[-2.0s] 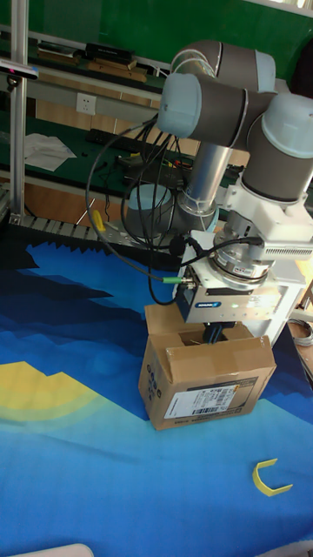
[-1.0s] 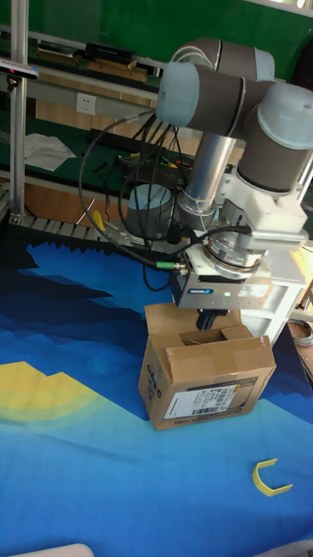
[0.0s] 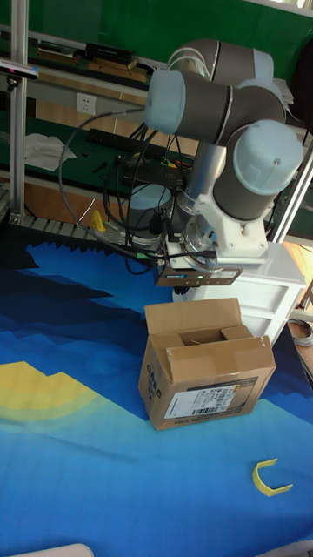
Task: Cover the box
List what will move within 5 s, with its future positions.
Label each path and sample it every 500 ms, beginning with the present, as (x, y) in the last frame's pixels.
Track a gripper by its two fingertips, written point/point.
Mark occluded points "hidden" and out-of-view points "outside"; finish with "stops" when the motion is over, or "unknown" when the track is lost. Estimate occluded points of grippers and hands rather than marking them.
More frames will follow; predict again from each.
brown cardboard box: (204, 367) (204, 367) (204, 367) (204, 367) (205, 367) (205, 368) (206, 369) (208, 371) (211, 374) (219, 385) (226, 397)
black two-finger gripper: (177, 294)/(182, 294) (180, 301)/(185, 301) (184, 300)/(189, 300) (188, 299)/(193, 299) (185, 300)/(191, 300) (183, 302)/(188, 302) (182, 304)/(188, 304) (187, 308)/(192, 308) (192, 312)/(197, 312) (208, 324)/(213, 324) (224, 336)/(230, 337)

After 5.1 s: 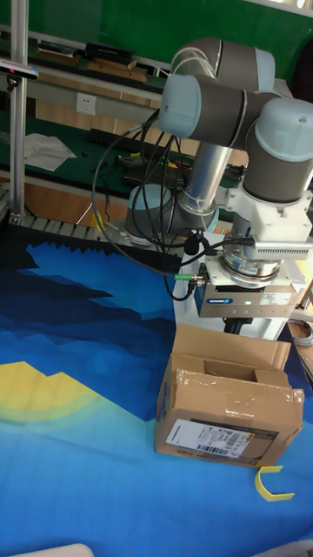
black two-finger gripper: (227, 339)/(233, 339) (236, 347)/(242, 347) (244, 355)/(251, 356) (246, 356)/(252, 357) (224, 332)/(230, 333) (220, 317)/(226, 318) (218, 330)/(224, 331) (220, 335)/(226, 336) (222, 340)/(227, 341) (219, 345)/(225, 346) (217, 346)/(223, 347)

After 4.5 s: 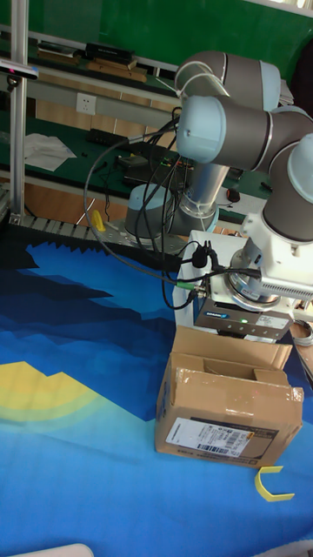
brown cardboard box: (228, 398) (228, 398) (228, 397) (228, 400) (228, 405) (228, 411) (228, 412) (228, 410) (227, 408) (227, 409) (227, 411)
black two-finger gripper: (219, 345)/(225, 346) (217, 346)/(223, 347) (214, 347)/(220, 348) (212, 352)/(218, 353) (210, 360)/(216, 361) (206, 366)/(212, 367) (210, 362)/(216, 363) (219, 353)/(225, 354) (228, 344)/(234, 344) (229, 352)/(235, 353) (228, 370)/(234, 371)

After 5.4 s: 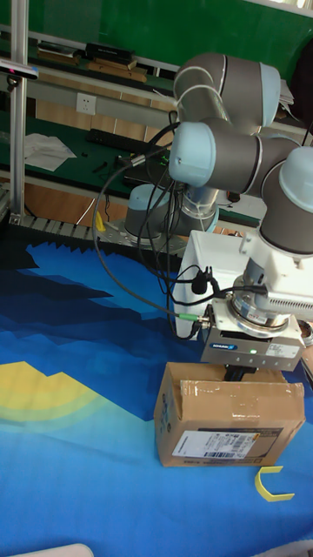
black two-finger gripper: (227, 385)/(233, 385) (223, 393)/(229, 393) (222, 394)/(228, 394) (224, 388)/(230, 389) (229, 378)/(235, 378) (234, 367)/(241, 368) (237, 361)/(244, 362) (234, 375)/(240, 375) (230, 388)/(236, 389) (223, 396)/(229, 397) (216, 404)/(222, 405)

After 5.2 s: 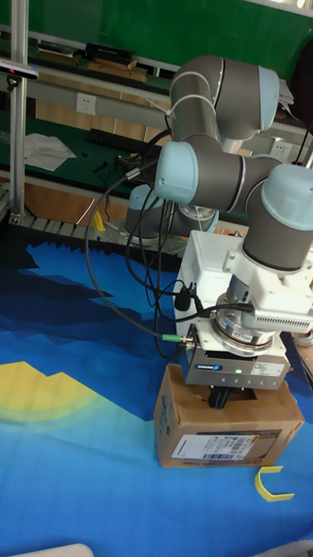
brown cardboard box: (226, 415) (227, 413) (227, 411) (227, 410) (227, 411) (227, 412) (227, 414) (228, 417) (229, 419) (228, 421) (228, 423)
yellow U-shaped plastic piece: (271, 485) (271, 485) (271, 485) (271, 485) (271, 485) (271, 485) (271, 485) (271, 485) (272, 486) (272, 490) (273, 494)
black two-finger gripper: (213, 407)/(220, 408) (219, 392)/(225, 393) (225, 378)/(231, 378) (230, 363)/(237, 363) (229, 364)/(236, 365) (228, 365)/(235, 366) (226, 374)/(233, 375) (223, 387)/(230, 387) (220, 397)/(227, 398) (219, 400)/(225, 400) (217, 402)/(224, 402)

